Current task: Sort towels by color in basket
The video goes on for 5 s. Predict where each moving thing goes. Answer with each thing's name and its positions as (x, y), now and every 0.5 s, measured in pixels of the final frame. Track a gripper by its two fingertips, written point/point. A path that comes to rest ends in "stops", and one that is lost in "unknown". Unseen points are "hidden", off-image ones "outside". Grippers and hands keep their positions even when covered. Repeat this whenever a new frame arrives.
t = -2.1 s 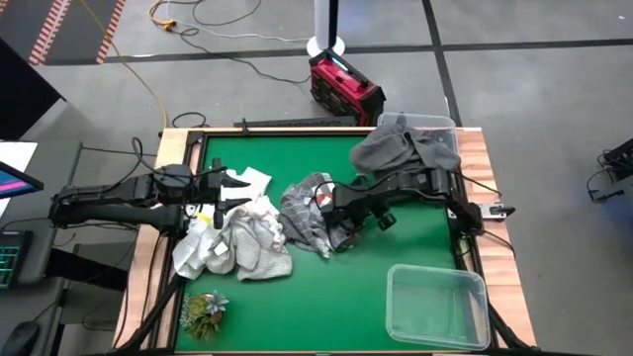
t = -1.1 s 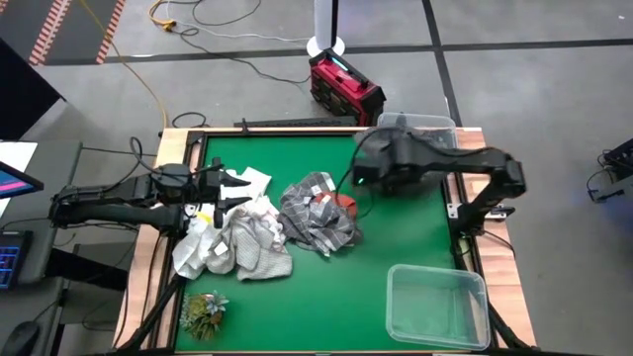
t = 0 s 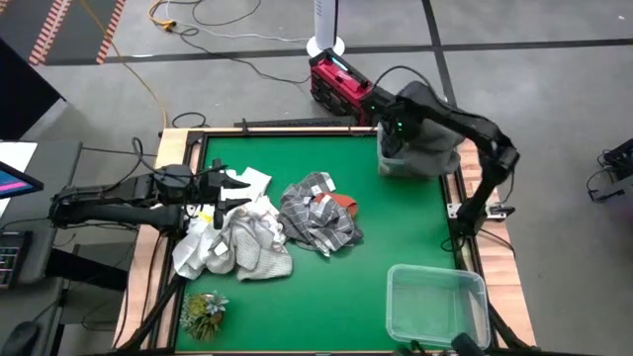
robot's right gripper: (412, 135)/(412, 135) (388, 151)/(389, 150) (409, 136)/(418, 130) (419, 145)/(427, 141) (406, 155)/(414, 151) (422, 129)/(431, 126) (416, 147)/(424, 143) (418, 146)/(425, 139) (419, 167)/(421, 158) (433, 175)/(433, 167) (429, 163)/(429, 162)

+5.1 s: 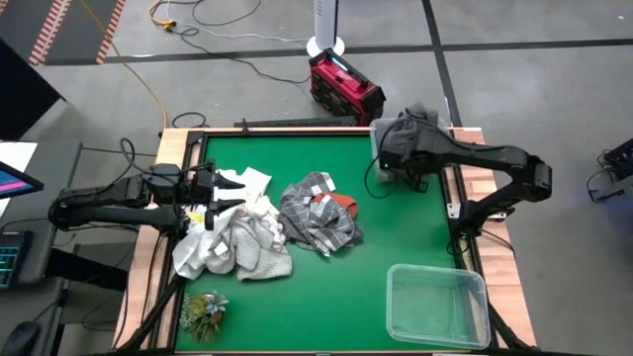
dark gray towel: (412, 141) (397, 140) (397, 140) (394, 140) (391, 139) (393, 140) (394, 141) stops
clear plastic bin: (411, 150) (394, 146) stops
robot's right gripper: (427, 158)/(427, 158) (405, 139)/(405, 138) (430, 139)/(430, 139) (397, 125)/(397, 125) (395, 153)/(395, 153) (403, 149)/(409, 144) (409, 119)/(421, 112) (410, 122)/(411, 121) (392, 130)/(393, 129) (389, 150)/(390, 150) (397, 157)/(401, 153)

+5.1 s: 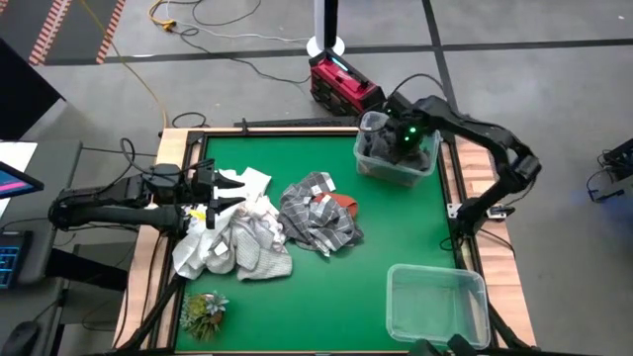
robot's right gripper: (399, 154)/(404, 149) (406, 126)/(417, 120) (388, 147)/(395, 141) (387, 128)/(395, 122) (389, 118)/(397, 113) (382, 128)/(386, 124) (366, 144)/(366, 143) (366, 145)/(366, 145) (365, 140)/(368, 140) (373, 126)/(378, 125) (401, 125)/(413, 122)

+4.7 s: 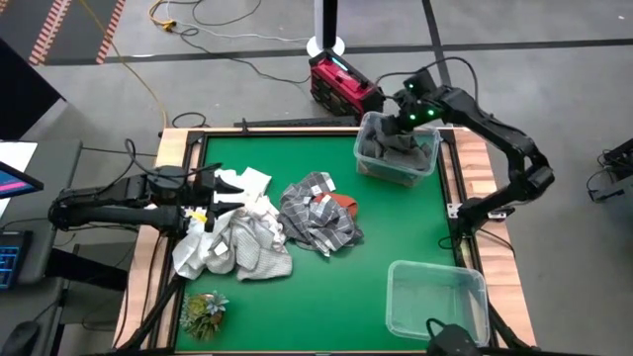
gray plaid towel: (318, 215) (318, 215) (318, 215) (318, 215) (318, 215) (318, 215) (318, 215) (318, 215) (318, 215) (356, 181) (403, 138)
robot's right gripper: (380, 130)/(387, 129) (414, 127)/(426, 123) (416, 106)/(422, 102) (397, 129)/(397, 126) (417, 110)/(419, 108) (414, 137)/(414, 136) (421, 107)/(423, 104) (341, 192)/(345, 176) (322, 234)/(322, 218) (318, 223)/(318, 223) (358, 126)/(358, 125)

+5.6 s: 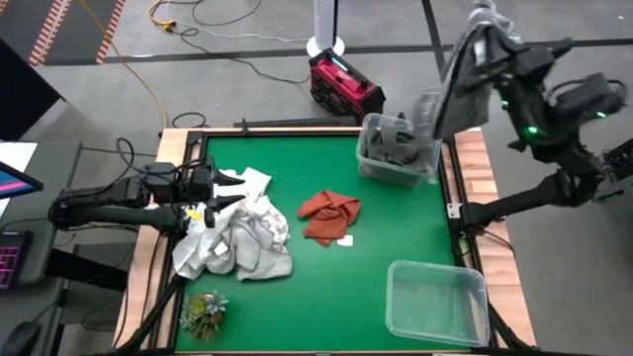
gray plaid towel: (460, 87) (404, 123) (390, 144) (388, 148) (386, 147) (389, 147) (393, 149) (398, 150) (400, 149) stops
robot's right gripper: (481, 27)/(482, 27) (385, 65)/(385, 65) (415, 120)/(416, 119) (392, 149)/(393, 149) (389, 154)/(393, 153) (399, 132)/(411, 129) (365, 140)/(374, 136) (378, 155)/(387, 151) (388, 138)/(396, 134) (408, 126)/(418, 116) (408, 125)/(411, 121)

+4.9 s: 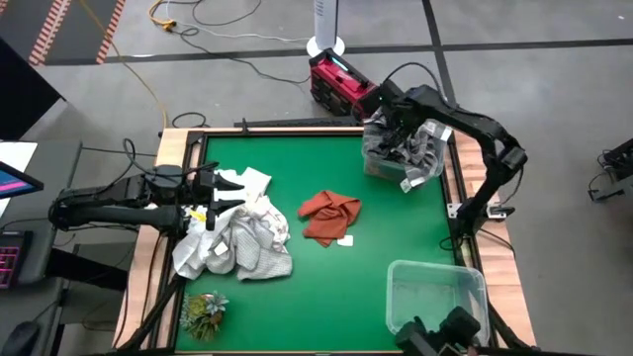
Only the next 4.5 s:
robot's right gripper: (406, 128)/(413, 119) (414, 118)/(415, 118) (393, 156)/(393, 156) (384, 155)/(386, 155) (396, 135)/(406, 132) (369, 147)/(377, 136) (373, 153)/(379, 144) (397, 126)/(397, 126) (406, 156)/(407, 156) (395, 153)/(399, 153)

